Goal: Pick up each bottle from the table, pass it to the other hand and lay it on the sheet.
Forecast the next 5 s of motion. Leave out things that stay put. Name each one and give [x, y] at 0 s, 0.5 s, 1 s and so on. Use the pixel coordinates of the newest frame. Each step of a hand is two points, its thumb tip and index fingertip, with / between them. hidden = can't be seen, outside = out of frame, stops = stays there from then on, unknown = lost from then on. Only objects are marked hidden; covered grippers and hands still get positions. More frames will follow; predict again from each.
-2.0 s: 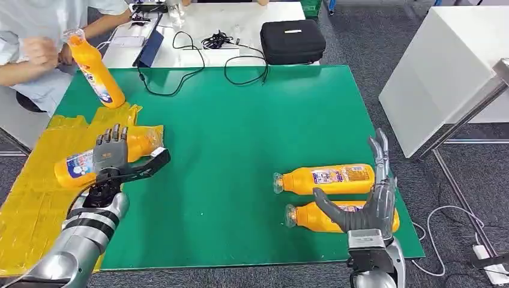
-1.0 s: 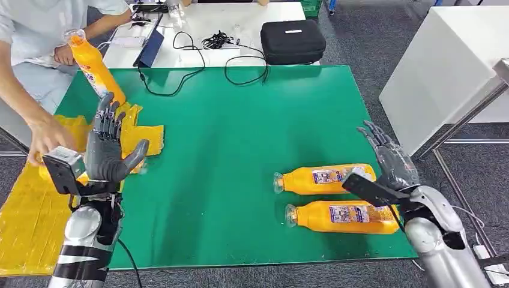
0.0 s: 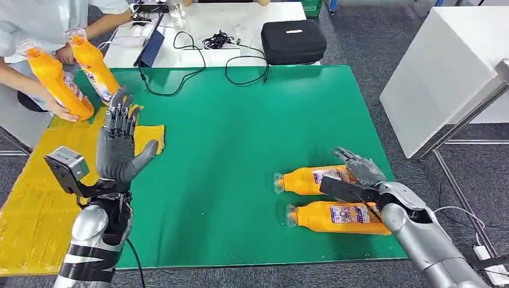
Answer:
orange bottle: [326, 180] [325, 175] [325, 170] [323, 158] [332, 142] [348, 129] [303, 135] [248, 137] [222, 141] [204, 153] [190, 162]
cardboard box: hidden hidden [224, 2] [223, 4] [221, 8] [220, 13] stops
left robot hand: [156, 142]/[123, 89] [163, 148]/[133, 93] [170, 155]/[142, 96] [178, 164]/[154, 105] [188, 171]/[170, 111] [200, 169]/[188, 107] [216, 165]/[210, 99] [214, 167]/[204, 101] [214, 173]/[200, 106] [214, 178]/[202, 105] [208, 181]/[199, 104]
right robot hand: [330, 185]/[334, 152] [330, 185]/[335, 155] [331, 185]/[336, 157] [329, 181]/[339, 152] [328, 169]/[352, 141] [326, 155]/[367, 134] [278, 159]/[323, 146] [237, 164]/[276, 138] [219, 170]/[247, 132] [210, 182]/[224, 139] [200, 193]/[209, 146]
human hand (person in white shirt) on the left: [70, 95]/[78, 119] [94, 77]/[100, 93] [118, 59]/[122, 68] [126, 50]/[130, 56] stops

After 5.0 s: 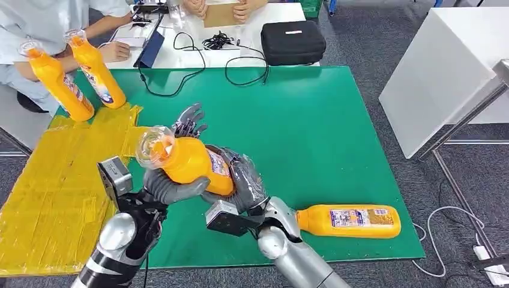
orange bottle: [190, 162] [188, 159] [184, 156] [178, 153] [135, 139] [108, 138] [99, 153] [102, 160] [115, 164] [118, 164] [122, 164]
cardboard box: [221, 13] [221, 12] [222, 11] [234, 7] [241, 7] [232, 9] [228, 9] [228, 9] [231, 9] [245, 10] [259, 10]
left robot hand: [208, 181]/[199, 104] [203, 176]/[202, 103] [199, 169]/[195, 126] [195, 158]/[185, 124] [168, 146]/[155, 110] [147, 144]/[142, 107] [134, 156]/[130, 125] [137, 161]/[132, 134] [156, 162]/[147, 135] [158, 154]/[137, 117] [160, 146]/[127, 100]
right robot hand: [200, 193]/[209, 146] [200, 190]/[207, 146] [196, 189]/[205, 146] [192, 202]/[200, 144] [217, 201]/[238, 136] [258, 200]/[293, 138] [276, 197]/[315, 137] [278, 195]/[316, 137] [275, 198]/[308, 140] [276, 207]/[304, 151] [277, 217]/[301, 162]
human hand (person in white shirt) on the left: [126, 49]/[130, 55] [126, 48]/[130, 54] [126, 48]/[130, 54] [126, 48]/[130, 54] [125, 48]/[129, 54] [126, 48]/[129, 54] [124, 47]/[128, 53] [124, 47]/[128, 53] [121, 55]/[124, 63] [105, 97]/[102, 114] [89, 140]/[81, 164]
human hand (person at far desk) on the left: [200, 2]/[208, 8] [200, 2]/[207, 7] [203, 1]/[209, 7] [215, 1]/[223, 6] outside outside outside outside outside outside [207, 2]/[214, 9]
human hand (person at far desk) on the right: [240, 2]/[233, 8] [239, 2]/[232, 7] [239, 2]/[232, 8] [251, 0]/[244, 4] outside outside [250, 1]/[243, 6] [249, 1]/[242, 5] [251, 1]/[245, 5] outside outside

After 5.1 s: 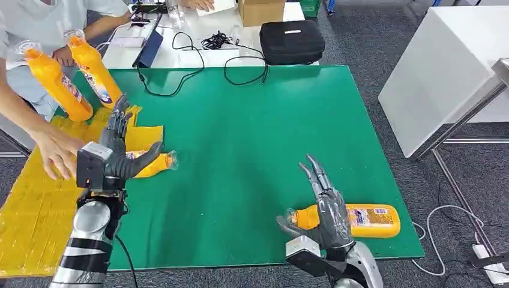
orange bottle: [123, 164] [51, 103] [29, 63] [80, 55] [111, 50] stops
orange bottle: [344, 220] [344, 220] [344, 220] [344, 220] [343, 216] [339, 208] [333, 183] [327, 154] [321, 129] [262, 130] [219, 139]
left robot hand: [160, 144]/[125, 96] [148, 158]/[112, 105] [145, 166]/[110, 110] [155, 166]/[123, 112] [163, 166]/[133, 113] [167, 165]/[138, 114] [180, 169]/[154, 115] [195, 174]/[173, 116] [209, 174]/[190, 115] [215, 170]/[197, 110] [216, 167]/[201, 105]
right robot hand: [278, 219]/[300, 164] [330, 230]/[337, 188] [361, 236]/[359, 201] [360, 235]/[360, 198] [358, 233]/[358, 195] [354, 229]/[354, 194] [343, 208]/[353, 173] [330, 183]/[352, 148] [311, 162]/[346, 134] [258, 165]/[286, 131] [225, 175]/[244, 134]
human hand (person in white shirt) on the left: [86, 148]/[76, 174] [47, 101]/[42, 122] [24, 73]/[21, 90] outside outside outside outside outside outside outside outside
human hand (person at far desk) on the right: outside outside [227, 1]/[221, 4] [226, 1]/[220, 3] [225, 1]/[220, 3] outside outside outside outside [225, 2]/[231, 6] [223, 4]/[233, 8]

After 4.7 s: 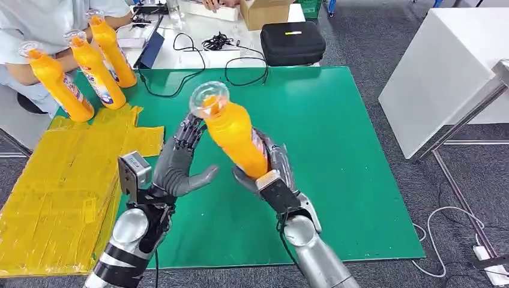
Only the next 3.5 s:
orange bottle: [233, 133] [210, 142] [190, 150] [185, 151] [179, 152] [180, 152] [154, 139] [159, 134]
left robot hand: [217, 168]/[199, 107] [216, 167]/[203, 103] [212, 171]/[204, 101] [206, 170]/[199, 116] [201, 169]/[193, 131] [200, 168]/[192, 130] [181, 148]/[147, 123] [182, 147]/[146, 116]
right robot hand: [235, 169]/[257, 130] [218, 179]/[235, 137] [203, 187]/[215, 142] [198, 189]/[210, 144] [194, 190]/[206, 146] [193, 193]/[204, 146] [247, 193]/[282, 132] [274, 193]/[320, 134]
human hand (person at far desk) on the left: [208, 7]/[216, 10] [208, 13]/[217, 16] [208, 10]/[217, 14] [207, 9]/[216, 11] [205, 8]/[215, 9] [199, 6]/[206, 10] [193, 3]/[200, 6] [195, 3]/[201, 6]

